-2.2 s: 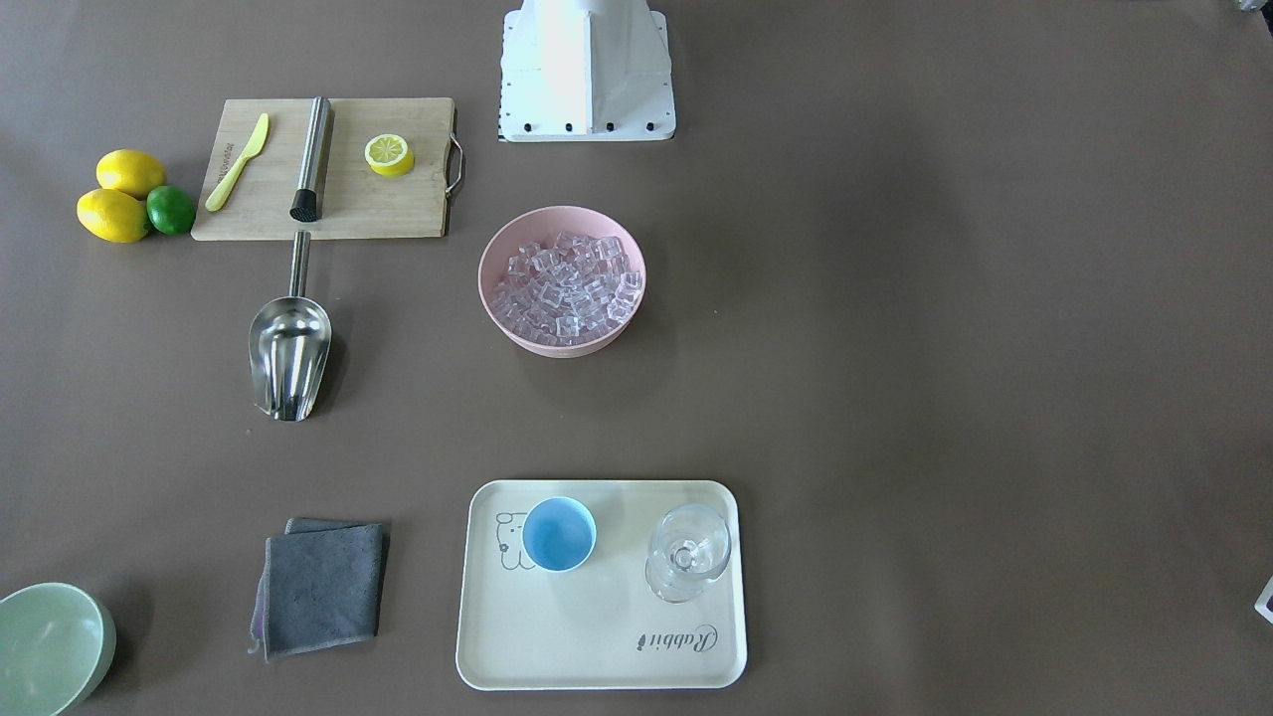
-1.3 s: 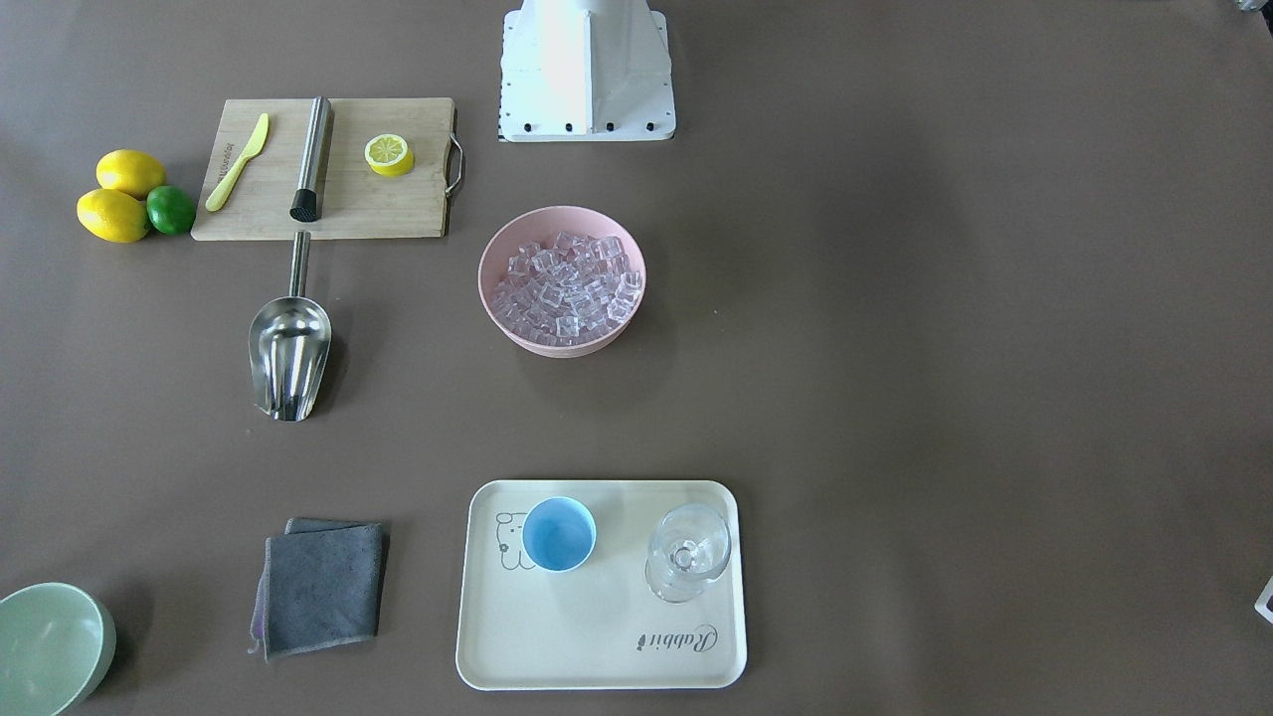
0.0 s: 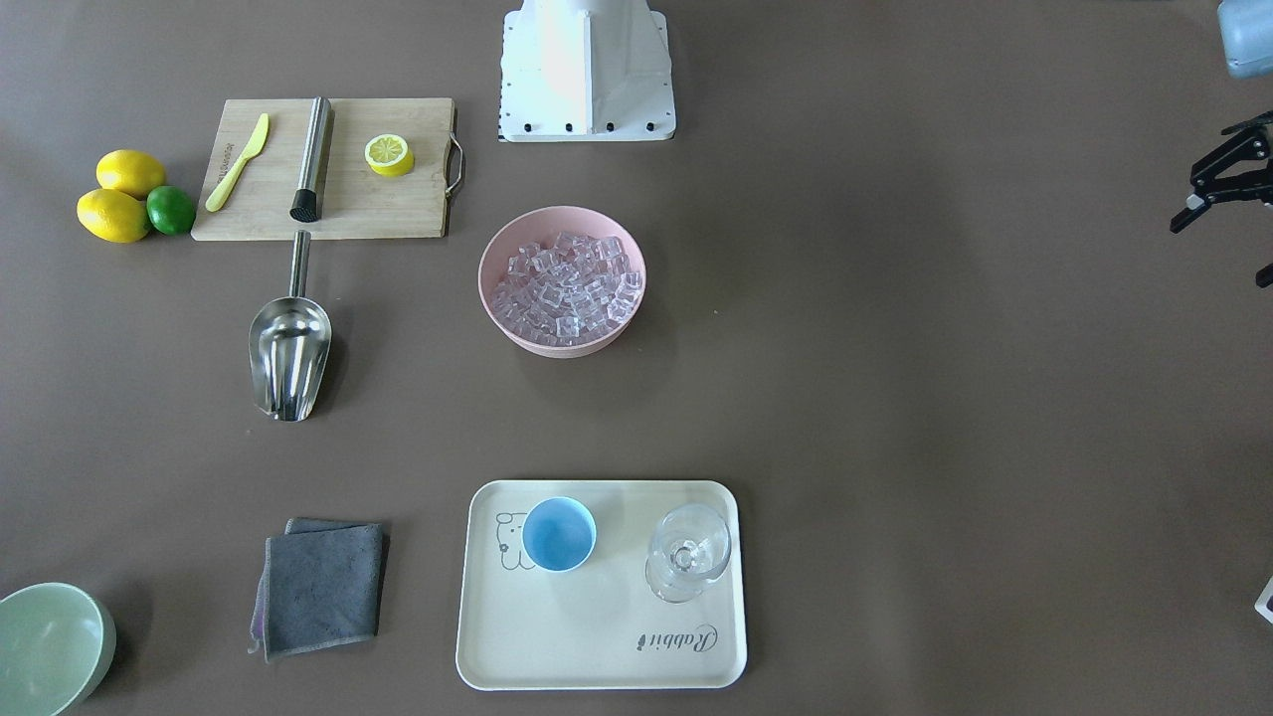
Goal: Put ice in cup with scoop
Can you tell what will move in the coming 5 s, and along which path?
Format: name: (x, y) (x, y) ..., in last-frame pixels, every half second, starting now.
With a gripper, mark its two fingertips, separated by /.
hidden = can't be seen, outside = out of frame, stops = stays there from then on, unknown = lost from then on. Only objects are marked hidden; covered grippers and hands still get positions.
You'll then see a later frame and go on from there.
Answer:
metal ice scoop: (290, 342) (290, 342) (290, 342) (290, 342) (290, 342) (290, 342) (290, 342) (287, 342) (280, 338) (270, 331) (269, 323)
robot's left gripper: (1252, 275)/(1174, 229) (1118, 283)/(1057, 221) (1004, 312)/(956, 248) (937, 306)/(898, 244) (855, 320)/(828, 262) (792, 315)/(775, 260) (751, 331)/(737, 276) (720, 337)/(707, 284) (702, 337)/(691, 284) (683, 327)/(675, 274) (674, 324)/(667, 272)
robot's right gripper: outside (12, 257)/outside (172, 254)/(91, 260) (308, 242)/(234, 243) (330, 251)/(258, 250) (339, 274)/(270, 276) (346, 265)/(280, 266) (331, 269)/(285, 269) (314, 266)/(299, 266) (271, 251)/(254, 253) (227, 262)/(208, 268)

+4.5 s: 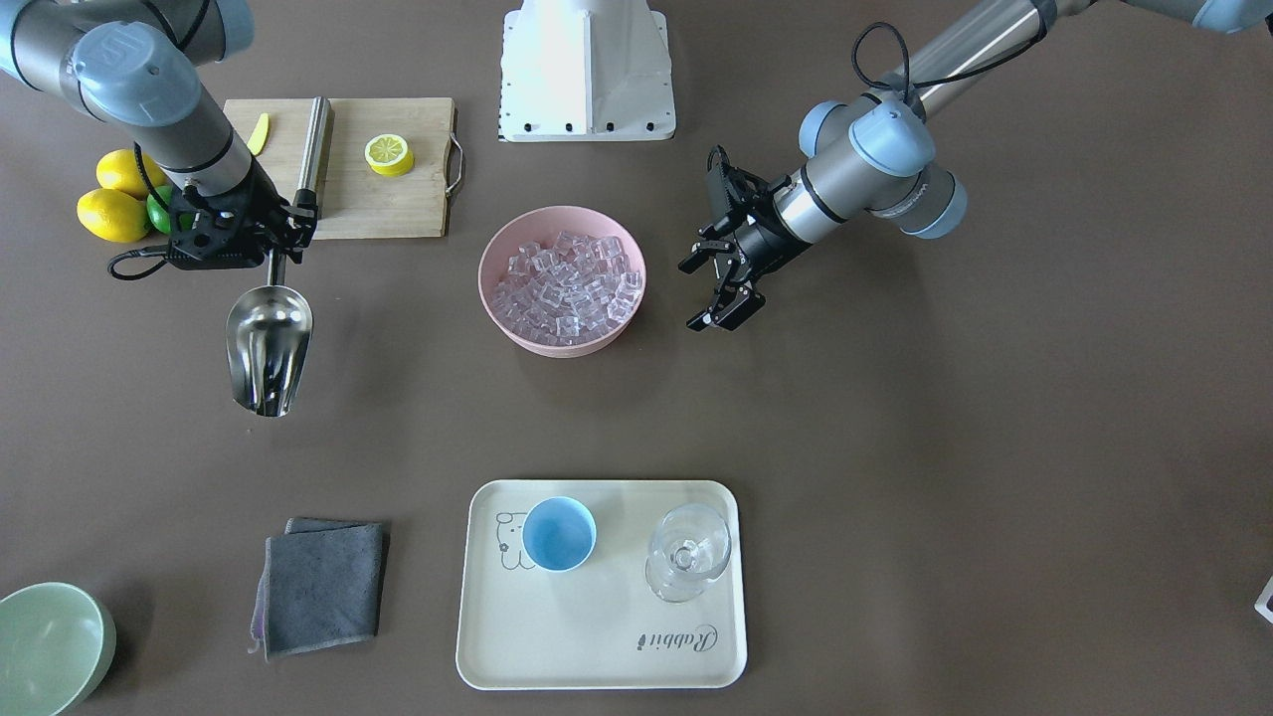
metal ice scoop: (271, 332) (270, 324) (269, 315) (279, 292) (331, 246) (384, 211) (431, 190) (463, 188) (474, 205) (483, 217) (492, 225)
robot's right gripper: (274, 252)/(257, 253) (229, 262)/(210, 267) (220, 248)/(203, 256) (215, 224)/(200, 236) (232, 202)/(217, 215) (277, 130)/(264, 143) (330, 112)/(320, 126) (371, 121)/(362, 135) (384, 136)/(375, 151) (393, 149)/(383, 164) (406, 154)/(397, 169)

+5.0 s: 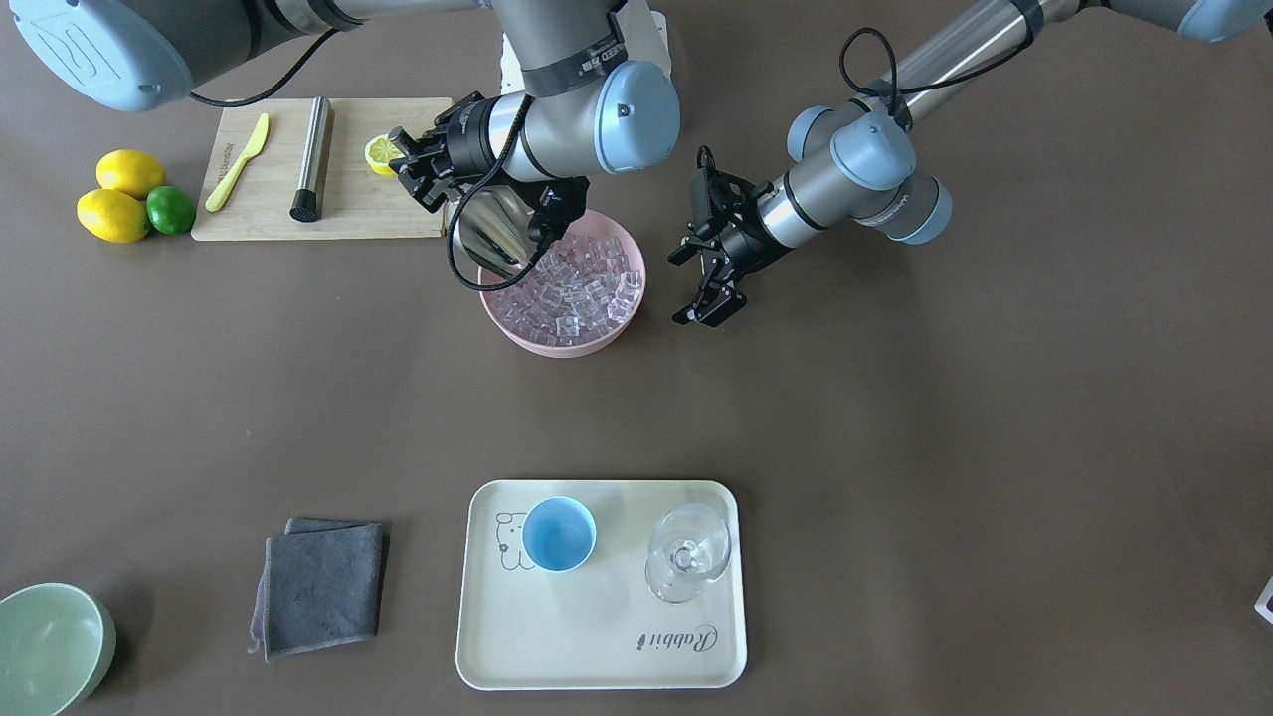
metal ice scoop: (491, 225) (499, 233) (506, 242) (503, 247) (498, 252) (493, 257) (496, 260) (500, 255) (505, 248) (509, 239) (502, 226)
portion of clear ice cubes: (545, 290) (545, 290) (545, 290) (544, 291) (542, 292) (541, 292) (539, 289) (538, 281) (538, 272) (537, 261) (531, 247)
robot's left gripper: (679, 326)/(673, 272) (682, 327)/(675, 273) (690, 335)/(682, 280) (695, 339)/(686, 284) stops
robot's right gripper: (405, 154)/(396, 168) (420, 169)/(411, 183) (428, 187)/(420, 201) (422, 199)/(414, 212) (411, 208)/(403, 222) (402, 213)/(395, 227) (403, 229)/(398, 242) (411, 239)/(406, 252) (415, 230)/(410, 243) (410, 211)/(405, 225) (401, 205)/(396, 219)

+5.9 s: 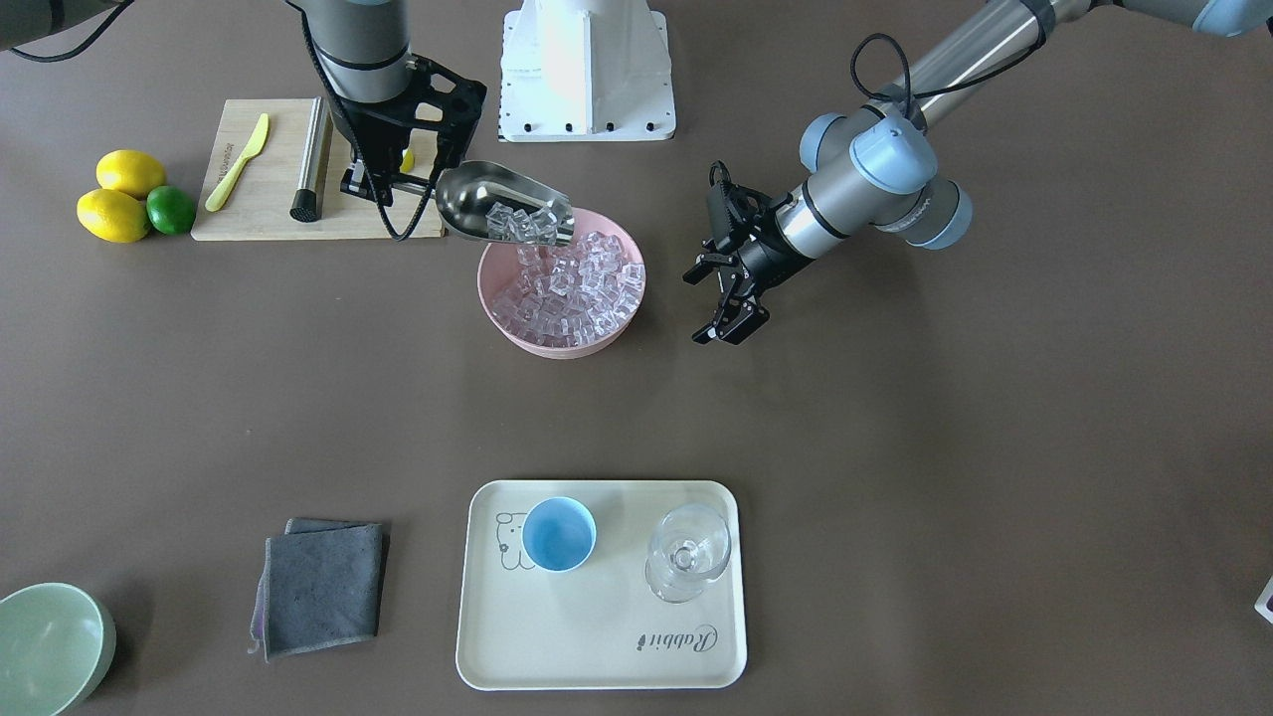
metal ice scoop: (489, 201) (473, 253) (457, 306) (467, 371) (505, 428) (517, 423) (529, 418) (538, 412) (545, 405) (552, 397) (539, 397)
portion of clear ice cubes: (521, 223) (499, 280) (477, 338) (481, 403) (516, 457) (526, 461) (536, 465) (544, 479) (552, 505) (560, 532) (563, 543)
robot's left gripper: (700, 346)/(689, 292) (709, 353)/(696, 298) (724, 363)/(709, 307) (723, 360)/(708, 305) (728, 360)/(713, 305) stops
robot's right gripper: (388, 199)/(377, 213) (391, 236)/(376, 246) (419, 252)/(401, 259) (458, 278)/(439, 284) (503, 319)/(484, 323) (527, 315)/(508, 318) (549, 296)/(530, 299) (551, 298)/(532, 300) (550, 295)/(532, 297) (567, 277)/(548, 279) (570, 273)/(552, 275)

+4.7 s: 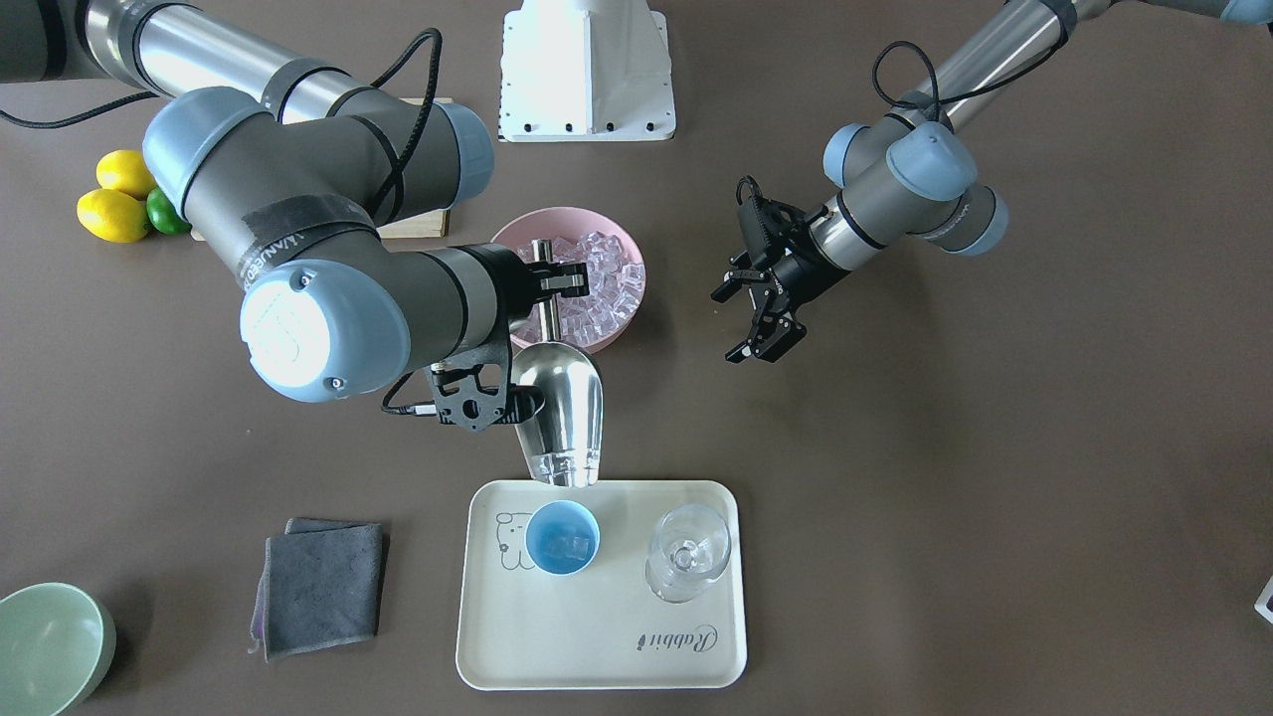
metal ice scoop: (555, 394) (526, 400) (498, 406) (445, 393) (379, 369) (312, 346) (301, 347) (308, 355) stops
robot's left gripper: (734, 364)/(718, 309) (735, 364)/(719, 309) (734, 364)/(719, 309) (734, 364)/(718, 309) (738, 368)/(721, 312) (756, 373)/(735, 317) (816, 366)/(786, 310) (925, 385)/(879, 330) (1089, 402)/(1017, 353) (1261, 389)/(1166, 351) outside
robot's right gripper: (571, 273)/(552, 274) (566, 277)/(548, 279) (532, 285)/(513, 289) (441, 267)/(422, 270) (370, 230)/(352, 232) (327, 243)/(310, 245) (325, 263)/(309, 264) (333, 278)/(318, 279) (343, 279)/(318, 281) (362, 270)/(295, 276) (327, 276)/(253, 284)

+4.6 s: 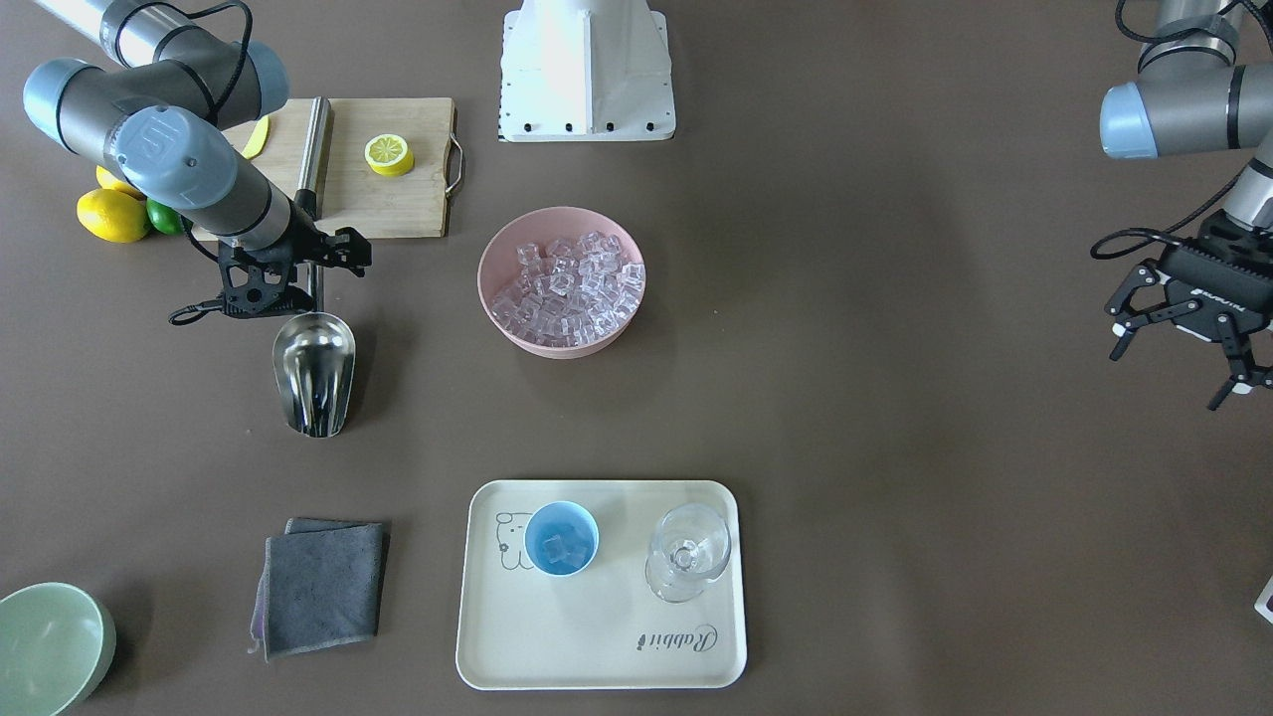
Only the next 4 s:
robot's left gripper: outside/(1184, 345) outside outside outside outside outside stops
robot's right gripper: (361, 270)/(293, 276) (309, 277)/(234, 287) (130, 297)/(39, 315) outside outside outside stops

